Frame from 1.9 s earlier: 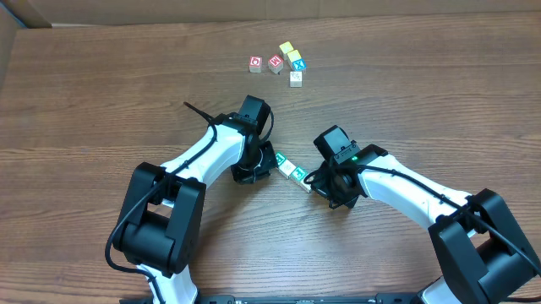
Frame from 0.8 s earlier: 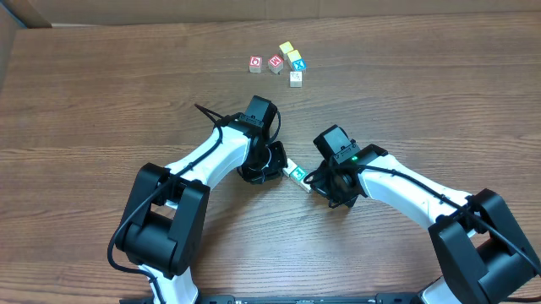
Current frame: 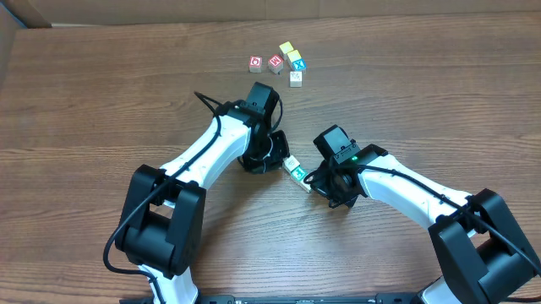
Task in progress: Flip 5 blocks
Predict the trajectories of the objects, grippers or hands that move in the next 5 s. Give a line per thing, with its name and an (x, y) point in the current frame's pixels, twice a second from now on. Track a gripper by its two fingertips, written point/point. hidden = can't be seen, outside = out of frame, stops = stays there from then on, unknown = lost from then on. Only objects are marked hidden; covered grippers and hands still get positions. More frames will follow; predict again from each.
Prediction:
robot's left gripper: (281, 167)/(281, 167) (261, 160)/(261, 160) (263, 171)/(263, 171) (265, 166)/(265, 166) (265, 165)/(265, 165) (266, 162)/(266, 162) (267, 161)/(267, 161) (265, 166)/(265, 166) (269, 164)/(269, 164) (273, 164)/(273, 164) (270, 159)/(270, 159)
robot's right gripper: (324, 192)/(324, 192) (319, 166)/(319, 166) (311, 148)/(311, 148) (303, 157)/(303, 157) (300, 160)/(300, 160) (299, 161)/(299, 161) (299, 161)/(299, 161) (299, 161)/(299, 161) (299, 161)/(299, 161) (299, 161)/(299, 161) (303, 155)/(303, 155)

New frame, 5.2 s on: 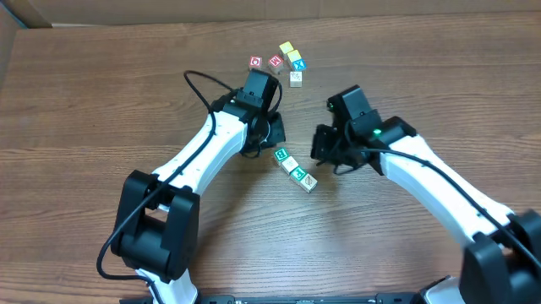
green letter F block: (298, 175) (298, 175) (299, 175) (300, 175) (299, 176) (297, 177) (294, 177) (293, 177) (290, 178) (286, 179) (286, 179)
robot's left gripper: (272, 140)/(272, 140) (271, 141)/(271, 141) (275, 148)/(275, 148) (278, 150)/(278, 150) (278, 150)/(278, 150) (279, 148)/(279, 148) (279, 148)/(279, 148) (279, 147)/(279, 147) (280, 147)/(280, 147) (281, 146)/(281, 146) (287, 146)/(287, 146)
robot's right gripper: (315, 152)/(315, 152) (326, 192)/(326, 192) (323, 192)/(323, 192) (321, 193)/(321, 193) (318, 196)/(318, 196) (314, 193)/(314, 193) (307, 198)/(307, 198) (301, 200)/(301, 200) (297, 202)/(297, 202) (287, 202)/(287, 202) (286, 203)/(286, 203)

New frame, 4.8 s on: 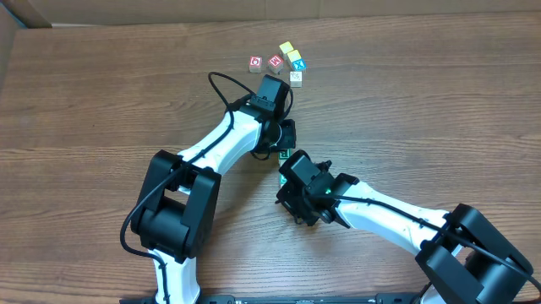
robot's left gripper: (286, 146)/(286, 146) (287, 146)/(287, 146) (283, 143)/(283, 143) (279, 125)/(279, 125) (251, 138)/(251, 138) (259, 157)/(259, 157) (259, 163)/(259, 163) (265, 164)/(265, 164) stops
robot's right gripper: (286, 203)/(286, 203) (286, 203)/(286, 203) (285, 203)/(287, 206) (290, 209)/(290, 209) (308, 162)/(308, 162) (307, 159)/(307, 159) (301, 164)/(301, 164) (296, 167)/(296, 167) stops

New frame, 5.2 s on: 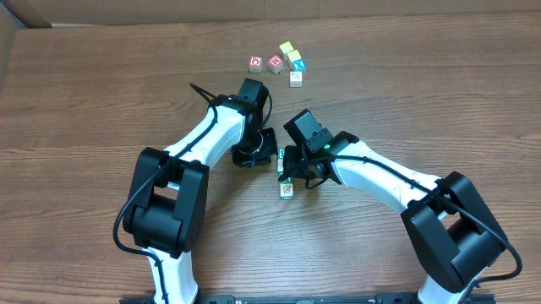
robot's left gripper: (268, 163)/(268, 163) (271, 166)/(271, 166) (273, 170)/(273, 170) (270, 170)/(270, 170) (268, 171)/(268, 171) (264, 177)/(264, 177) stops
robot's right gripper: (293, 167)/(293, 167) (295, 168)/(295, 168) (296, 168)/(296, 168) (293, 168)/(293, 168) (303, 177)/(303, 177) (302, 183)/(302, 183) (299, 181)/(299, 181) (296, 181)/(296, 181) (294, 181)/(294, 181) (293, 181)/(293, 181) (298, 185)/(298, 185)

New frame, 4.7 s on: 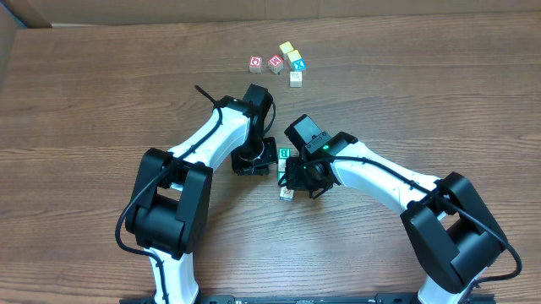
robot's left gripper: (265, 174)/(265, 174) (265, 174)/(265, 174) (265, 174)/(265, 174) (266, 172)/(266, 172) (264, 165)/(264, 165) (265, 156)/(265, 156) (263, 158)/(263, 158) (263, 158)/(263, 158) (263, 159)/(263, 159) (266, 129)/(266, 129) (281, 133)/(281, 133)
robot's right gripper: (295, 184)/(295, 184) (302, 187)/(302, 187) (302, 196)/(302, 196) (296, 188)/(296, 188) (301, 191)/(301, 191) (298, 188)/(298, 188) (297, 193)/(297, 193) (293, 192)/(293, 192) (298, 199)/(298, 199) (294, 211)/(294, 211) (289, 210)/(289, 210)

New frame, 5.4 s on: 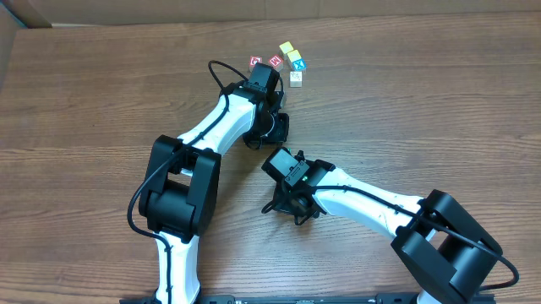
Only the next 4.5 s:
robot's left gripper: (280, 141)/(280, 141) (279, 144)/(279, 144) (279, 140)/(279, 140) (225, 119)/(228, 118) (172, 144)/(209, 127) (173, 139)/(210, 123) stops
robot's right gripper: (289, 206)/(289, 206) (290, 204)/(290, 204) (295, 210)/(295, 210) (322, 174)/(331, 176) (352, 148)/(391, 159) stops

